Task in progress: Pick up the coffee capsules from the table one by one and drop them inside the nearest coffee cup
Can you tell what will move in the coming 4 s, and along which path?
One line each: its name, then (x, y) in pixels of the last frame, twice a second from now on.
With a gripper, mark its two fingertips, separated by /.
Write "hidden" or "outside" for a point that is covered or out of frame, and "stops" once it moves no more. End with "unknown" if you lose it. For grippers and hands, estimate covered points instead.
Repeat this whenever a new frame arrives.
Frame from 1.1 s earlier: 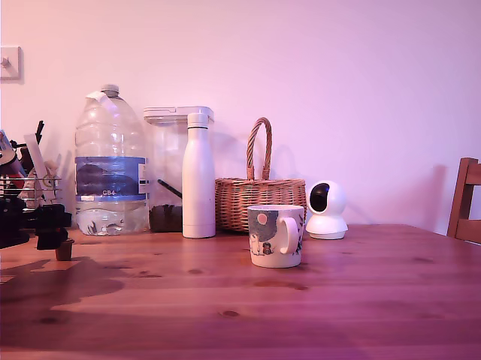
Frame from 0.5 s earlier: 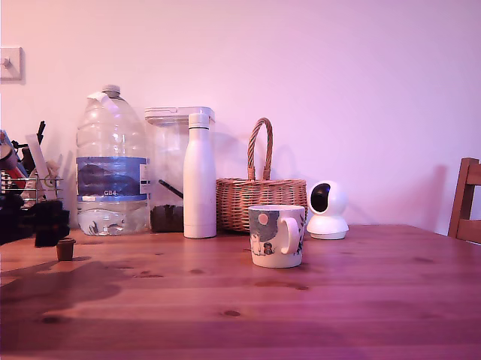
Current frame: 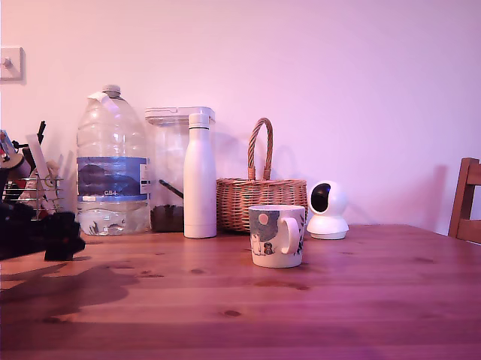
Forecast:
black robot gripper: (77, 251)/(77, 232) (74, 255)/(74, 236) (77, 251)/(79, 232) (84, 256)/(88, 238) (77, 255)/(81, 241) (71, 254)/(74, 244) (92, 224)/(94, 213) (114, 194)/(114, 182) (135, 164)/(133, 151)

